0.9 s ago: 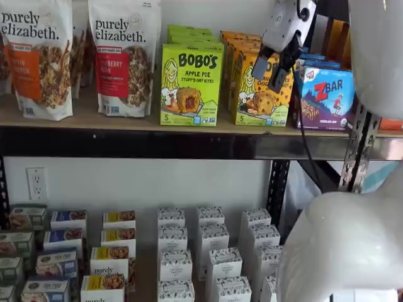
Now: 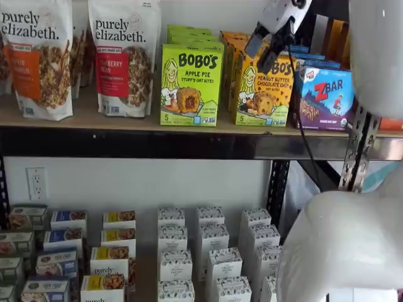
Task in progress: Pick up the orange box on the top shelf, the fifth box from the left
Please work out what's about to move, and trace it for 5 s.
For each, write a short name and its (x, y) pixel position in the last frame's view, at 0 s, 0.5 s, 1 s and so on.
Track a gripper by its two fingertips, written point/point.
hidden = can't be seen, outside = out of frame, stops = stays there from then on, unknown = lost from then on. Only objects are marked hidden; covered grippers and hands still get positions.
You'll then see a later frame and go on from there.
white gripper with black fingers: (249, 55)/(262, 71) (247, 38)/(256, 59) (249, 33)/(255, 58) (254, 38)/(259, 65) (257, 44)/(263, 71) (256, 49)/(265, 75) (256, 54)/(266, 79) (255, 59)/(264, 82) (254, 62)/(262, 85) stops

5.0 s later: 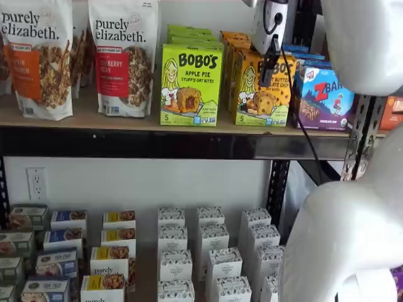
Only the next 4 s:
white gripper with black fingers: (256, 63)/(264, 86) (256, 64)/(263, 88) (255, 64)/(261, 87) (254, 65)/(260, 86) (255, 71)/(260, 86) (256, 74)/(259, 85) (257, 73)/(260, 83) (260, 67)/(264, 77) (264, 63)/(269, 73)

